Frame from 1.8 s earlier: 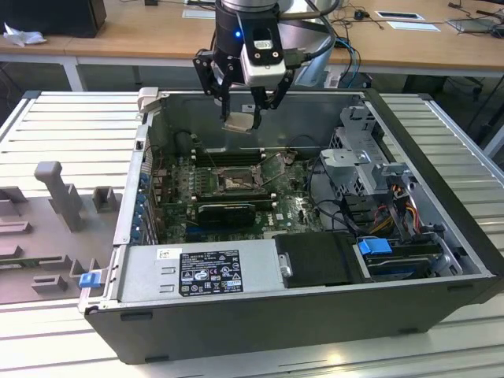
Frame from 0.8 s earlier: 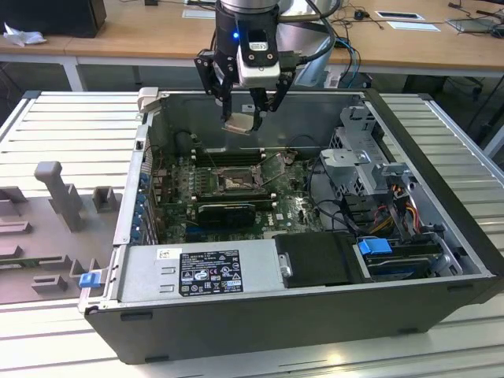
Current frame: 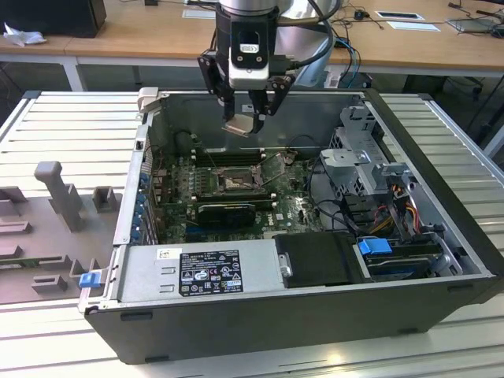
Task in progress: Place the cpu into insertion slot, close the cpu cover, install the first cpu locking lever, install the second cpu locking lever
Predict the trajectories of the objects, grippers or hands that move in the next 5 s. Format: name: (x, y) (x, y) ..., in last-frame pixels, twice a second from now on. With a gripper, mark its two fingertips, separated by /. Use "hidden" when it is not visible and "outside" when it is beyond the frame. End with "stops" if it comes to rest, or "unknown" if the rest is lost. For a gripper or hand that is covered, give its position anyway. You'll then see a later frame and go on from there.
silver cpu chip: (240, 125) (241, 128) (241, 130) (241, 132) (241, 133) stops
gripper: (256, 130)/(231, 121) (256, 132)/(233, 122) (256, 136)/(233, 126) (255, 138)/(233, 128) (255, 140)/(233, 129) (255, 141)/(233, 130) (255, 141)/(233, 130) stops

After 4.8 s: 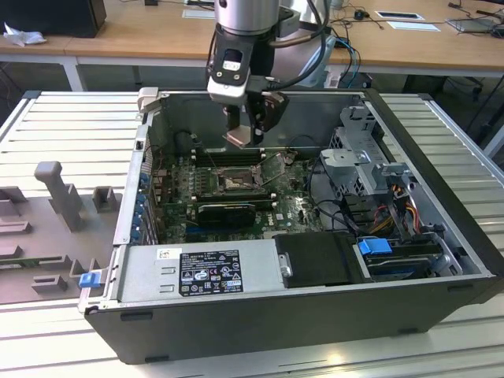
silver cpu chip: (242, 136) (242, 137) (242, 139) (242, 140) (243, 141) (243, 142) (243, 143) (243, 144) (244, 145) (245, 146) (245, 149)
gripper: (255, 144)/(236, 131) (255, 146)/(237, 132) (254, 147)/(238, 133) (254, 149)/(239, 134) (254, 150)/(239, 135) (253, 151)/(241, 135) (253, 152)/(242, 136) (253, 153)/(243, 137) (252, 154)/(244, 138) (251, 156)/(245, 139) (251, 159)/(245, 142)

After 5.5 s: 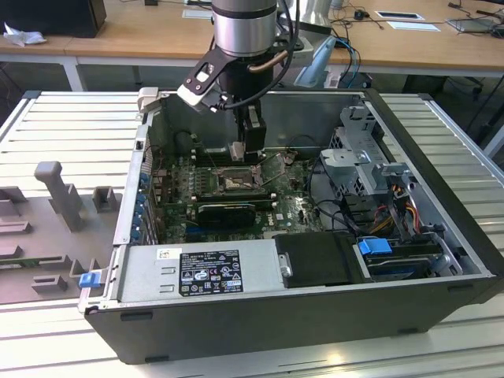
silver cpu chip: (245, 152) (245, 154) (245, 157) (245, 158) (245, 160) (245, 161) (245, 164) (244, 166) stops
gripper: (250, 162)/(245, 145) (250, 165)/(245, 147) (249, 167)/(245, 150) (249, 168)/(245, 151) (249, 171)/(244, 154) (249, 172)/(244, 155) (249, 174)/(244, 157) stops

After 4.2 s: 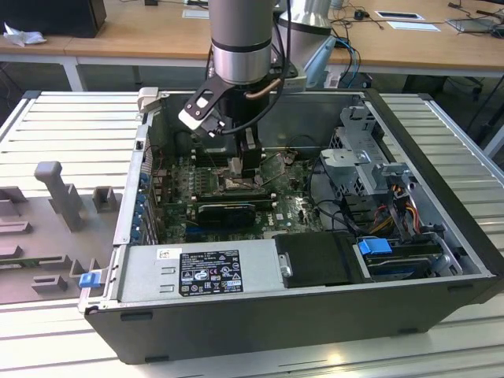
silver cpu chip: (244, 167) (243, 168) (243, 170) (242, 171) (241, 173) stops
gripper: (248, 177)/(244, 160) (247, 178)/(243, 161) (246, 177)/(242, 160) (245, 179)/(242, 163) (244, 182)/(242, 166) (243, 183)/(241, 167) stops

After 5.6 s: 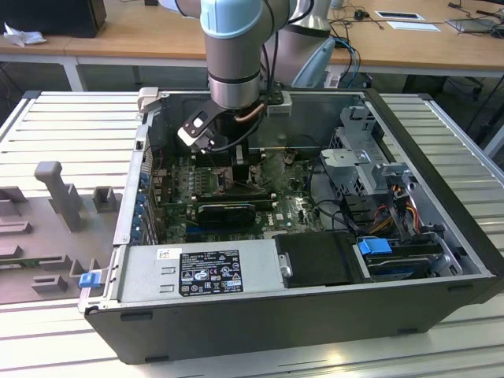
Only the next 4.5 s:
gripper: (241, 187)/(239, 171) (240, 189)/(239, 173) (240, 189)/(239, 173) (240, 190)/(239, 172) (240, 186)/(239, 167) (240, 181)/(239, 169) (240, 175)/(240, 173) (240, 172)/(240, 172) (242, 172)/(242, 172) (244, 172)/(244, 172)

